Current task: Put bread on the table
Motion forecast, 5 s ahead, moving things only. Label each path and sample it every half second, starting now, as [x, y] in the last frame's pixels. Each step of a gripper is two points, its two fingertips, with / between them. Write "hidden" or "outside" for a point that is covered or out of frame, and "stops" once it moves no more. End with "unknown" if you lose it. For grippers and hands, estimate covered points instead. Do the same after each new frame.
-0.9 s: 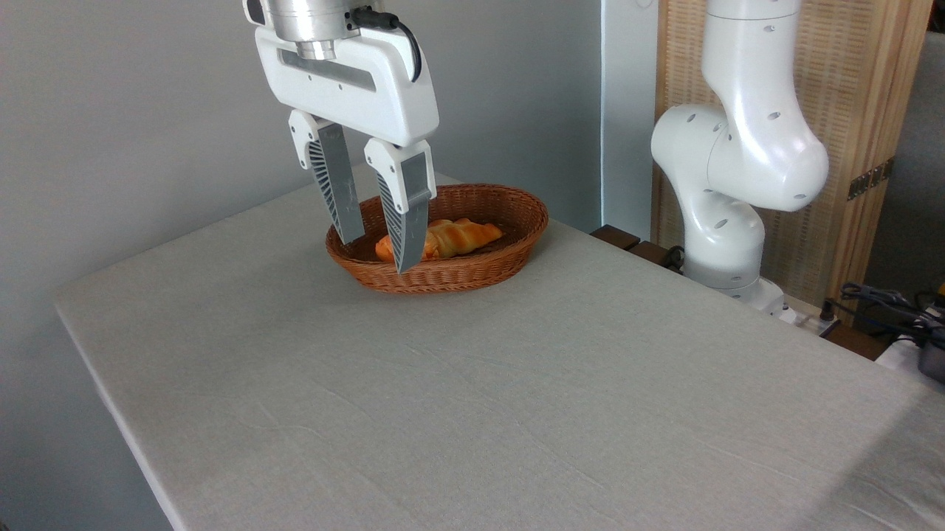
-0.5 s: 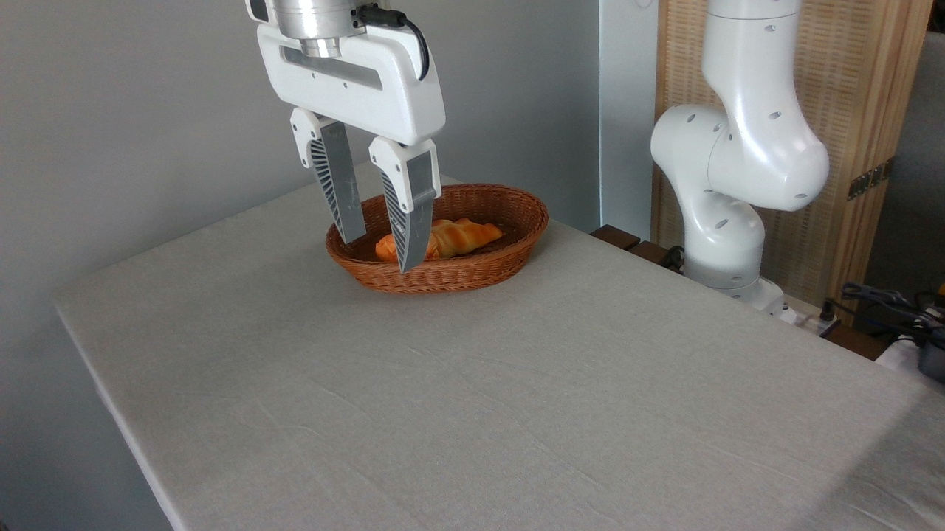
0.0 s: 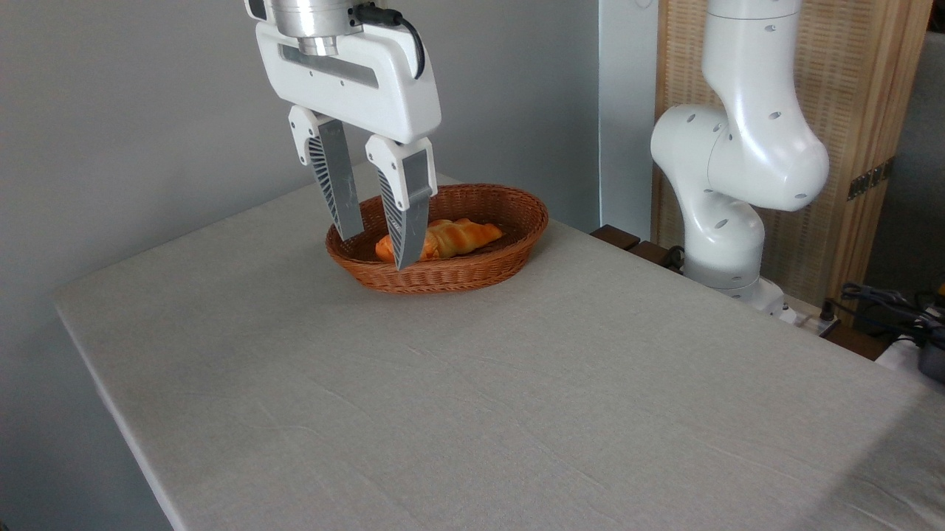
round orange bread bun: [408, 246] [408, 246] [408, 246] [407, 246] [403, 245] [399, 243] [395, 239] [393, 237] [378, 233] [349, 269] [317, 335]
robot gripper: [349, 237]/[402, 268] [341, 199]/[378, 235] [368, 221]/[388, 252] [390, 239]/[395, 264] [390, 237]/[392, 255] [389, 234]/[389, 246] [384, 226]/[384, 237] [382, 223]/[382, 232] [367, 216]/[367, 224] [339, 246]/[336, 256] [308, 304]/[302, 317]

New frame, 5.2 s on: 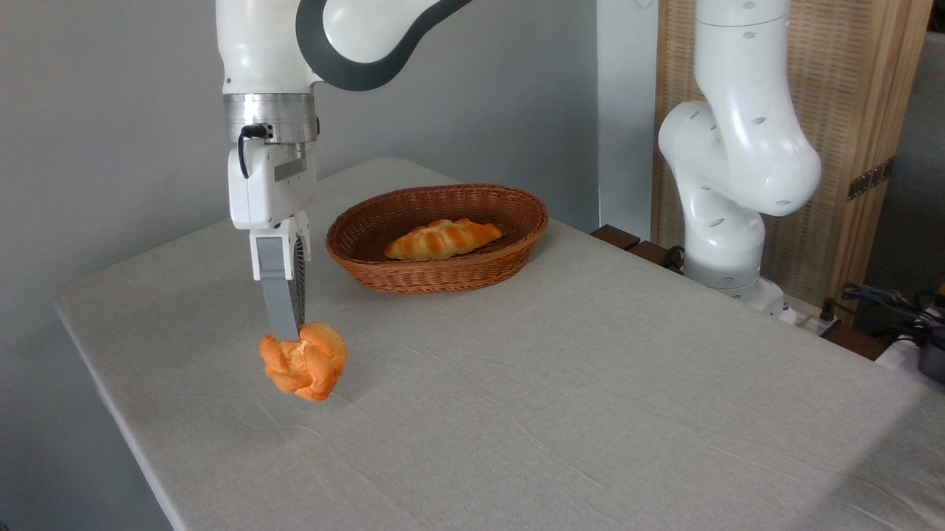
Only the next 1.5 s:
round orange bread bun: [304, 361] [311, 364] [317, 367] [323, 370]
robot gripper: [295, 327]/[288, 341] [310, 292]/[320, 311] [325, 256]/[353, 281] [340, 220]/[385, 251]

